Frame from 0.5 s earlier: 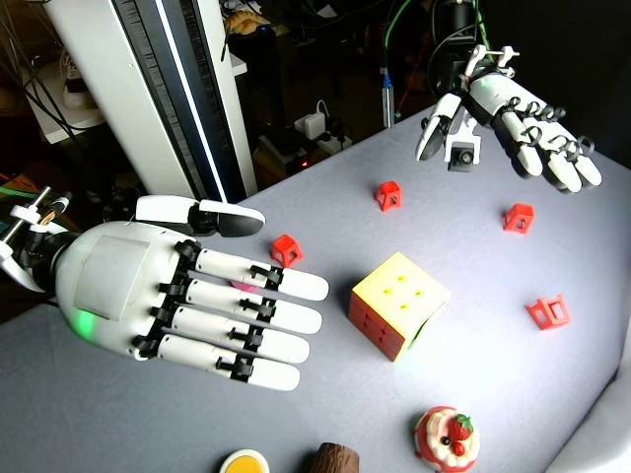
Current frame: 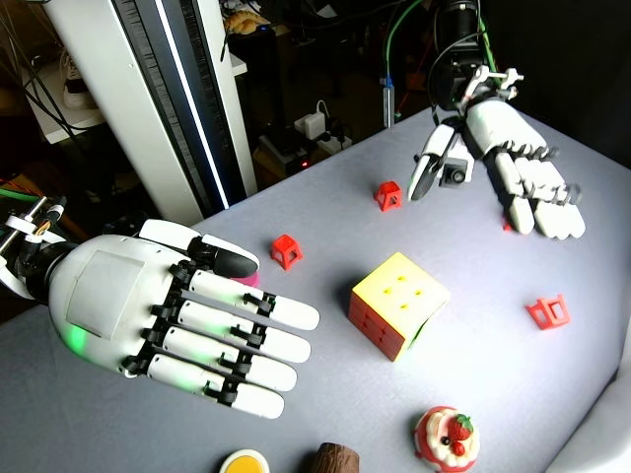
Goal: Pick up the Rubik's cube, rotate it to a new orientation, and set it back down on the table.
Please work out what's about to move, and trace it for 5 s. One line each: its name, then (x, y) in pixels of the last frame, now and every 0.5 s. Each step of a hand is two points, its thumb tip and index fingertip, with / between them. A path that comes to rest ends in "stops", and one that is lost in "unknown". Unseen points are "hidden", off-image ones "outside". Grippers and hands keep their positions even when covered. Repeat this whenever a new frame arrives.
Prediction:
Rubik's cube: (398, 305) (398, 305) (398, 305) (398, 305) (395, 304) (397, 301) (409, 287) (406, 271) (396, 258) (391, 252) (400, 250)
left robot hand: (258, 265)/(318, 319) (259, 269)/(318, 327) (260, 273)/(317, 335) (261, 277)/(317, 343) (264, 272)/(319, 339) (263, 279)/(321, 335) (274, 269)/(339, 314) (307, 264)/(380, 307) (336, 269)/(410, 309) (340, 266)/(412, 301) (330, 244)/(400, 273)
right robot hand: (411, 199)/(525, 233) (398, 221)/(499, 266) (384, 242)/(473, 300) (371, 264)/(447, 334) (371, 265)/(436, 333) (375, 264)/(435, 328) (385, 253)/(445, 312) (381, 235)/(440, 290) (370, 221)/(424, 271) (364, 216)/(415, 263) (368, 215)/(419, 261)

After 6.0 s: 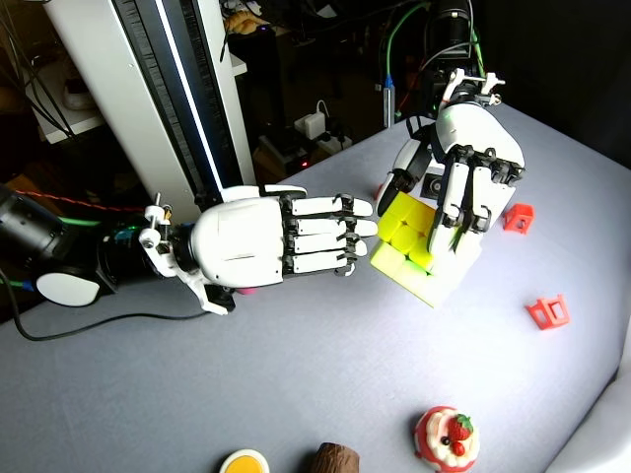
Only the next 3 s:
Rubik's cube: (424, 248) (429, 262) (433, 267) (429, 266) (420, 264) (415, 261) (411, 258)
left robot hand: (306, 192)/(373, 209) (299, 187)/(372, 206) (295, 188)/(370, 208) (293, 192)/(367, 213) (293, 194)/(364, 217) (287, 193)/(359, 214) (279, 191)/(353, 210)
right robot hand: (380, 214)/(433, 258) (390, 229)/(443, 253) (405, 227)/(478, 255) (396, 216)/(474, 260) (369, 208)/(432, 265) (372, 182)/(445, 231) (383, 152)/(472, 187)

